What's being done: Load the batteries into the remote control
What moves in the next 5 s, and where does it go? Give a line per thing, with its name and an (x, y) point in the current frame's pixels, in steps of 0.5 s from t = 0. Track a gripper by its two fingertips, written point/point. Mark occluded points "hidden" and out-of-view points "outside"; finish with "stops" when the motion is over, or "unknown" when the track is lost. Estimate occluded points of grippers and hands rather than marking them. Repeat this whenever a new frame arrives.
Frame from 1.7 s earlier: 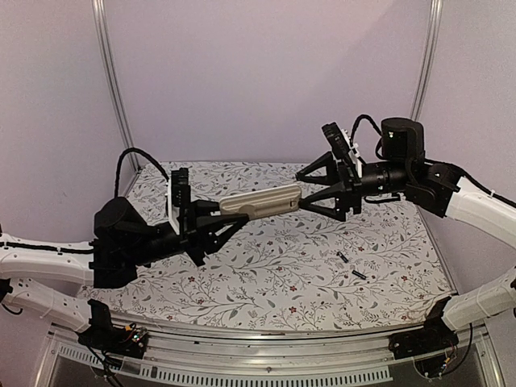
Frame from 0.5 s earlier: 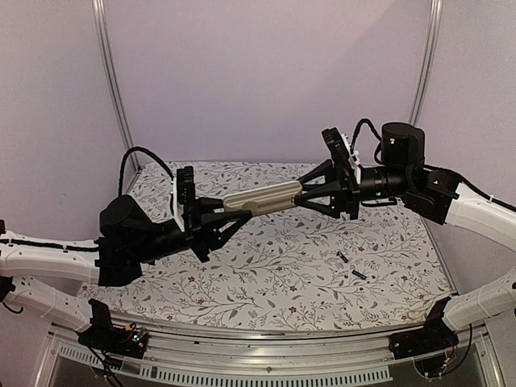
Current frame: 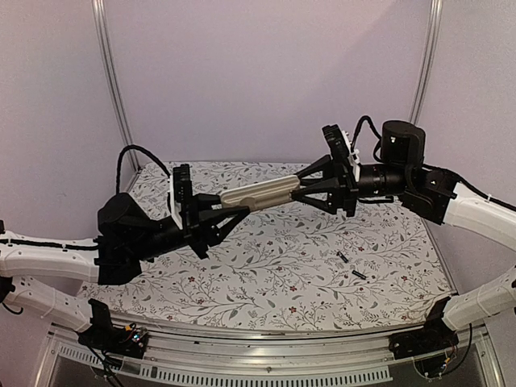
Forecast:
white remote control: (260, 194) (258, 191) (255, 187) (253, 184) (255, 183) (256, 180) (257, 175) (264, 179) (272, 182) (271, 174) (269, 171)
grey battery cover: (275, 196) (272, 191) (270, 187) (269, 183) (270, 180) (271, 176) (271, 171) (278, 173) (285, 175) (283, 166) (281, 163)
robot's left gripper: (247, 203)/(249, 210) (248, 202)/(251, 210) (240, 196)/(243, 205) (239, 194)/(244, 203) (241, 193)/(246, 202) (242, 191)/(248, 200) (244, 186)/(249, 195) (253, 197)/(258, 206) (254, 185)/(262, 193) stops
robot's right gripper: (290, 197)/(289, 182) (273, 212)/(273, 191) (304, 217)/(305, 184) (303, 211)/(304, 185) (291, 212)/(293, 180) (288, 208)/(290, 174) (285, 204)/(289, 169) (288, 184)/(299, 148) (290, 187)/(305, 148) (291, 186)/(303, 152) (285, 193)/(295, 161)

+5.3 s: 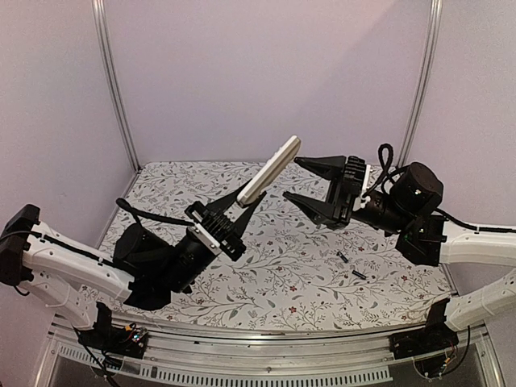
white remote control: (269, 171) (269, 171) (268, 169) (265, 166) (266, 166) (267, 166) (266, 165) (262, 160) (257, 155) (240, 149) (227, 149)
grey battery cover: (281, 163) (281, 163) (279, 161) (276, 158) (278, 157) (278, 158) (277, 157) (273, 152) (268, 146) (253, 143) (241, 145)
robot's left gripper: (256, 183)/(264, 191) (256, 183)/(263, 191) (254, 181)/(262, 189) (252, 179)/(260, 187) (254, 179)/(262, 186) (254, 179)/(262, 186) (254, 179)/(262, 186) (252, 174)/(260, 181) (245, 168)/(254, 175) (235, 165)/(243, 172) (214, 162)/(221, 169)
robot's right gripper: (284, 193)/(294, 161) (286, 187)/(297, 155) (283, 186)/(295, 153) (283, 183)/(295, 150) (283, 182)/(295, 149) (282, 179)/(294, 149) (280, 180)/(291, 151) (278, 177)/(289, 147) (270, 170)/(280, 143) (261, 210)/(264, 180) (282, 199)/(290, 150)

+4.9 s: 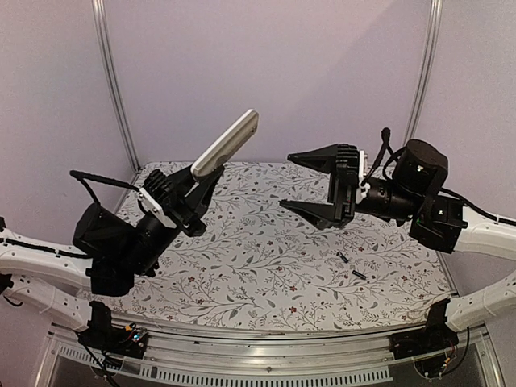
white remote control: (225, 144) (240, 178) (252, 202) (252, 202) (253, 202) (252, 201) (252, 200) (253, 195) (253, 190) (252, 185) (245, 182)
grey battery cover: (239, 140) (257, 177) (270, 202) (271, 203) (272, 203) (271, 202) (270, 201) (271, 196) (272, 191) (270, 185) (262, 182)
robot's left gripper: (213, 158)/(221, 165) (229, 197)/(233, 207) (233, 207)/(236, 218) (233, 207)/(236, 217) (235, 207)/(238, 218) (235, 207)/(238, 218) (234, 207)/(237, 218) (235, 205)/(239, 216) (238, 200)/(241, 211) (243, 197)/(247, 208) (241, 204)/(245, 214)
robot's right gripper: (280, 201)/(288, 159) (277, 194)/(277, 149) (288, 209)/(284, 172) (291, 204)/(288, 178) (291, 203)/(288, 180) (291, 202)/(288, 177) (292, 200)/(290, 174) (291, 196)/(289, 177) (290, 192)/(289, 176) (288, 191)/(287, 175) (289, 211)/(288, 175)

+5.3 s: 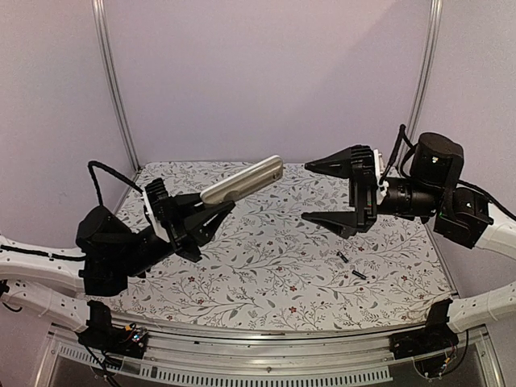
white remote control: (242, 181) (238, 178) (234, 175) (232, 173) (230, 171) (228, 169) (224, 163) (230, 159) (237, 164) (238, 181) (251, 206)
grey battery cover: (258, 180) (253, 176) (249, 173) (246, 170) (244, 168) (243, 166) (242, 165) (244, 226) (240, 297) (236, 309) (236, 309)
robot's left gripper: (227, 192)/(232, 200) (225, 194)/(230, 201) (222, 191)/(228, 199) (220, 190)/(226, 197) (219, 188)/(225, 195) (216, 184)/(222, 191) (216, 179)/(224, 186) (219, 166)/(227, 170) (229, 174)/(236, 178) (228, 191)/(233, 195) (239, 212)/(243, 215)
robot's right gripper: (302, 215)/(304, 168) (290, 205)/(293, 163) (268, 212)/(272, 172) (262, 206)/(269, 162) (255, 201)/(263, 158) (249, 196)/(256, 158) (252, 193)/(258, 159) (263, 182)/(273, 154) (272, 189)/(285, 166) (288, 204)/(297, 170) (269, 234)/(268, 185)

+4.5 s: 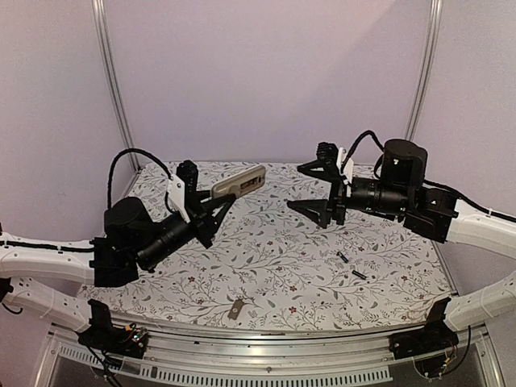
white remote control: (239, 183) (252, 208) (242, 209) (235, 206) (232, 205) (231, 203) (228, 200) (227, 201) (234, 211) (242, 208) (246, 199)
small black battery: (343, 257) (343, 257) (343, 257) (343, 257) (343, 257) (343, 257) (343, 257) (332, 239) (324, 209) (311, 204) hidden
robot's left gripper: (228, 191)/(233, 195) (239, 212)/(243, 215) (232, 212)/(236, 215) (221, 212)/(225, 215) (221, 210)/(225, 214) (219, 209)/(224, 212) (217, 205)/(221, 210) (209, 200)/(212, 204) (218, 216)/(220, 222) (229, 214)/(231, 219) (234, 203)/(237, 207)
robot's right gripper: (288, 204)/(297, 170) (269, 234)/(268, 185) (306, 185)/(322, 162) (332, 239)/(350, 232) (340, 257)/(357, 251) (338, 258)/(348, 254) (340, 259)/(344, 258) (337, 251)/(338, 250) (322, 206)/(323, 206) (317, 204)/(317, 203) (282, 214)/(282, 213)

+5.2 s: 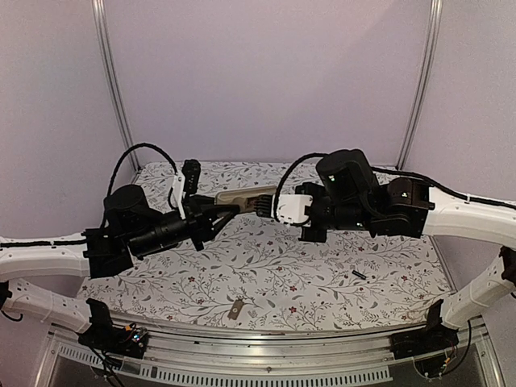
white remote control: (248, 199) (248, 200) (247, 203) (246, 206) (244, 206) (244, 210) (245, 213) (244, 214) (243, 214) stops
robot's left gripper: (233, 203)/(237, 206) (234, 204)/(238, 207) (233, 207)/(237, 210) (233, 210)/(236, 213) (232, 212)/(236, 214) (232, 216)/(235, 218) (234, 219)/(236, 221) (233, 220)/(236, 223) (231, 220)/(234, 222) stops
robot's right gripper: (277, 215)/(277, 214) (265, 205)/(265, 204) (262, 204)/(262, 203) (259, 208)/(259, 207) (256, 209)/(256, 208) (252, 213)/(252, 212) (251, 218)/(251, 217) (251, 222)/(251, 217) (249, 225)/(248, 216) (249, 225)/(248, 215) (251, 219)/(251, 211)

